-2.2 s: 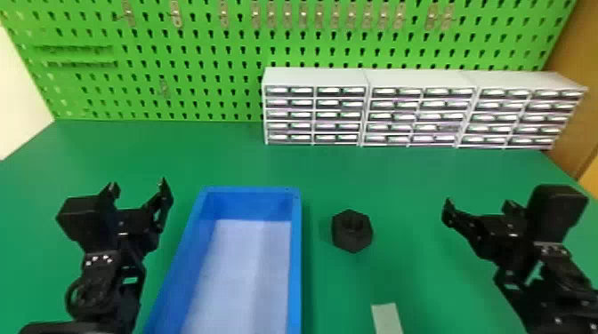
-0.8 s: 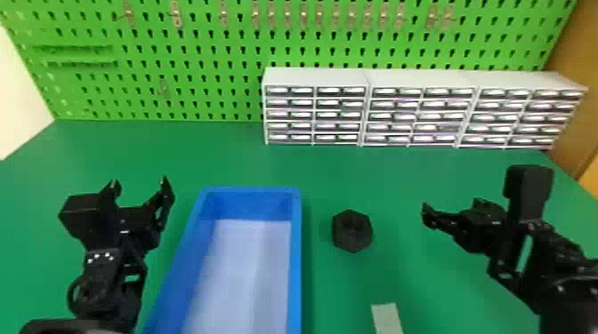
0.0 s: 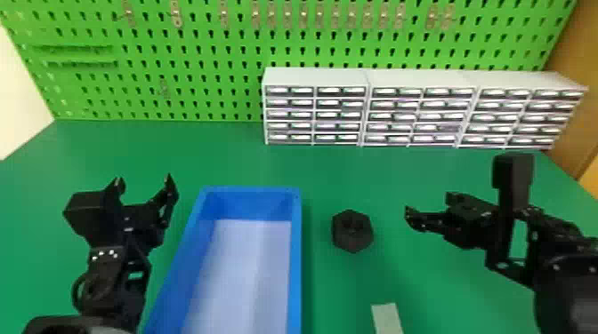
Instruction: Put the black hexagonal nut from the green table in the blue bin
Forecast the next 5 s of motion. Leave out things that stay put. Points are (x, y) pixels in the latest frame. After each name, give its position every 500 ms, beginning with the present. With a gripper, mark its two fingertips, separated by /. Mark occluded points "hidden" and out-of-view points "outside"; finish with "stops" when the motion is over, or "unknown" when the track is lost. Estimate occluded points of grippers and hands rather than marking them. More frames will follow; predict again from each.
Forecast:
robot's left gripper: (131, 175)/(173, 172) (127, 173)/(169, 170) (126, 172)/(168, 169) (126, 173)/(168, 170) (126, 172)/(168, 170) (126, 172)/(169, 170) (128, 172)/(170, 169) (128, 168)/(170, 166) (131, 166)/(173, 164) (136, 164)/(177, 163) (139, 163)/(180, 161)
robot's right gripper: (405, 207)/(443, 196) (396, 223)/(431, 208) (388, 233)/(422, 217) (384, 234)/(419, 217) (375, 227)/(408, 211) (372, 213)/(405, 198) (365, 204)/(396, 189) (363, 200)/(393, 184) (359, 202)/(387, 185) (355, 208)/(383, 190) (355, 213)/(383, 195)

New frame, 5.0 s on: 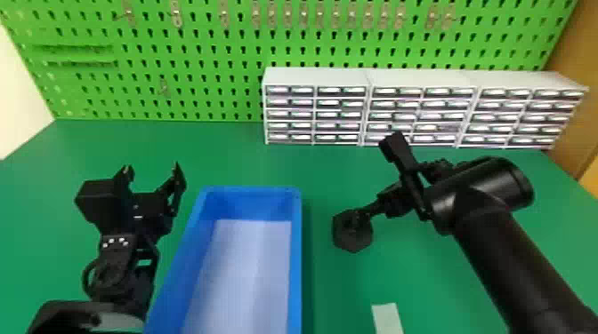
black hexagonal nut: (352, 231) (352, 231) (352, 231) (353, 232) (355, 235) (361, 241) (364, 244) (370, 234) (373, 227) (374, 225) (377, 223)
robot's right gripper: (355, 213)/(383, 195) (349, 213)/(377, 195) (348, 222)/(375, 203) (352, 225)/(378, 205) (355, 227)/(382, 207) (366, 246)/(390, 228) (368, 248)/(388, 234) (371, 235)/(387, 225) (377, 213)/(386, 209) (380, 214)/(390, 210) (378, 218)/(389, 213)

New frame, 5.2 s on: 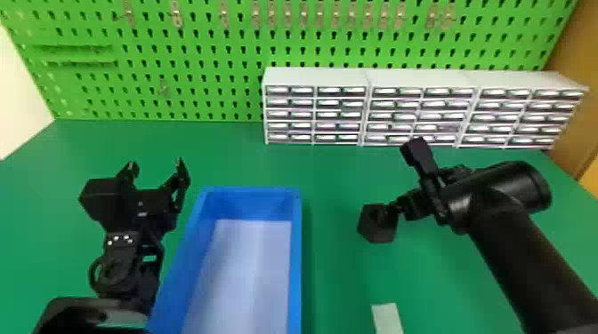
black hexagonal nut: (377, 223) (377, 220) (383, 197) (392, 163) (392, 127) (385, 104) (360, 110) (325, 130) (290, 149) (260, 172) (236, 201)
robot's left gripper: (144, 159)/(184, 157) (142, 161)/(183, 160) (143, 163)/(183, 161) (145, 165)/(185, 163) (147, 166)/(187, 165) (148, 169)/(188, 167) (145, 169)/(185, 166) (124, 165)/(166, 161) (117, 165)/(159, 160) (114, 162)/(156, 158) (112, 160)/(155, 155)
robot's right gripper: (385, 210)/(389, 208) (383, 208)/(386, 206) (394, 185)/(398, 183) (404, 150)/(408, 149) (411, 108)/(415, 107) (405, 92)/(409, 91) (378, 97)/(383, 96) (343, 117)/(347, 116) (304, 132)/(308, 130) (273, 152)/(277, 150) (250, 180)/(255, 178)

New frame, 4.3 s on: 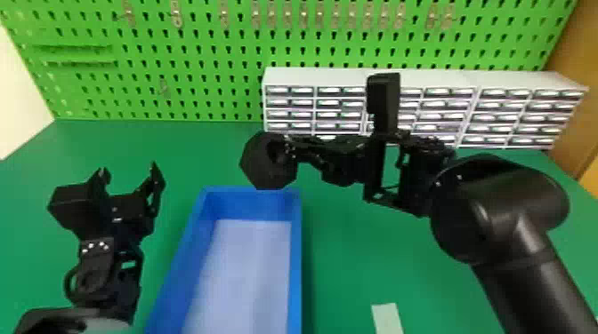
black hexagonal nut: (269, 160) (246, 189) (235, 215) (234, 240) (231, 255) (225, 233) (222, 224) stops
robot's left gripper: (114, 164)/(157, 160) (113, 161)/(156, 156) (111, 158)/(154, 154) (111, 158)/(154, 154) (112, 158)/(155, 154) (113, 158)/(156, 154) (115, 158)/(157, 153) (123, 156)/(165, 152) (126, 158)/(168, 154) (131, 163)/(172, 159) (135, 165)/(176, 162)
robot's right gripper: (285, 143)/(289, 141) (258, 168)/(262, 166) (241, 197)/(246, 194) (238, 214)/(242, 211) (235, 221)/(250, 211) (259, 206)/(291, 189) (305, 159)/(338, 150) (337, 136)/(373, 128) (363, 134)/(402, 131) (387, 152)/(429, 153) (403, 160)/(450, 162)

